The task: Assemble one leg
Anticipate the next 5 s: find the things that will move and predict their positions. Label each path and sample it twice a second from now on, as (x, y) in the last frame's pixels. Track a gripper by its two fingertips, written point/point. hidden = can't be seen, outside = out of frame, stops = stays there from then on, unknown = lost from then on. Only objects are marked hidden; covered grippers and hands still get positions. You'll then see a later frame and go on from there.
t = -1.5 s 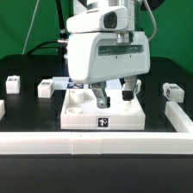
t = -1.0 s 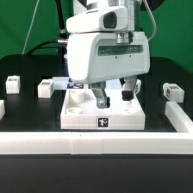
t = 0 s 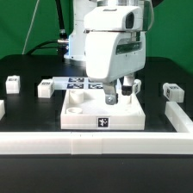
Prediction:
white square tabletop: (102, 109) (102, 109) (102, 109) (102, 109) (102, 109) (102, 109) (103, 110) (103, 110) (108, 111) (129, 116) (135, 118)
gripper: (113, 103)/(125, 95) (121, 100)/(119, 94) (122, 96)/(117, 89) (119, 91)/(114, 84) (113, 93)/(110, 85) (109, 103)/(106, 94) (108, 100)/(107, 96) (108, 99)/(108, 98) (111, 99)/(111, 98) (131, 104)/(131, 103) (136, 105)/(136, 104)

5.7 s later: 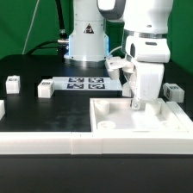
gripper: (135, 107)/(134, 106) (137, 112)/(132, 103) (137, 113)/(132, 102) (146, 92)/(141, 84) (146, 90)/(145, 82) (148, 86)/(162, 82) (151, 85)/(175, 82) (159, 83)/(184, 82) (159, 82)/(183, 81) (158, 80)/(182, 79) (161, 85)/(185, 87)

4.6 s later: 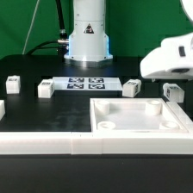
white table leg with tags: (174, 92) (174, 92) (174, 92) (173, 92) (172, 86) (171, 71) (174, 61) (169, 58) (174, 62) (176, 70) (178, 78)
gripper: (158, 80)/(182, 80) (161, 87)/(185, 89) (162, 92)/(185, 93) (168, 92)/(179, 93) (168, 92)/(179, 93) (164, 61)/(175, 61) (170, 60)/(182, 60) (163, 57)/(175, 57) (168, 61)/(180, 60) (162, 68)/(175, 67) (163, 70)/(176, 68)

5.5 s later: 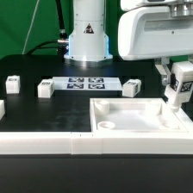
white table leg with tags: (180, 86) (179, 92) (178, 97) (177, 101) (177, 105) (176, 107) stops
gripper: (172, 83)/(187, 81) (173, 85)/(188, 84) (170, 92)/(185, 91) (166, 97)/(180, 95) (168, 102)/(182, 100) (166, 104)/(180, 103) (159, 105)/(186, 102) (157, 105)/(188, 102) (163, 87)/outside (163, 90)/outside (162, 95)/outside

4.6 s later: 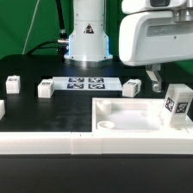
gripper: (163, 91)/outside (165, 99)/outside (173, 97)/(188, 93) (172, 97)/(188, 94) (168, 95)/(186, 96) (167, 94)/(183, 98) (167, 93)/(181, 99) (158, 93)/outside (157, 97)/outside (162, 101)/outside (171, 99)/(185, 96)

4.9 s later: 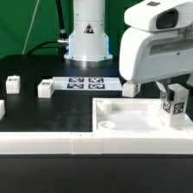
gripper: (168, 100)/(188, 95) (168, 99)/(185, 97) (165, 97)/(183, 100) (165, 95)/(179, 101) (166, 94)/(174, 102) (160, 92)/(188, 105) (160, 95)/outside (158, 100)/outside (168, 100)/(185, 98) (167, 98)/(185, 100) (167, 97)/(182, 102)

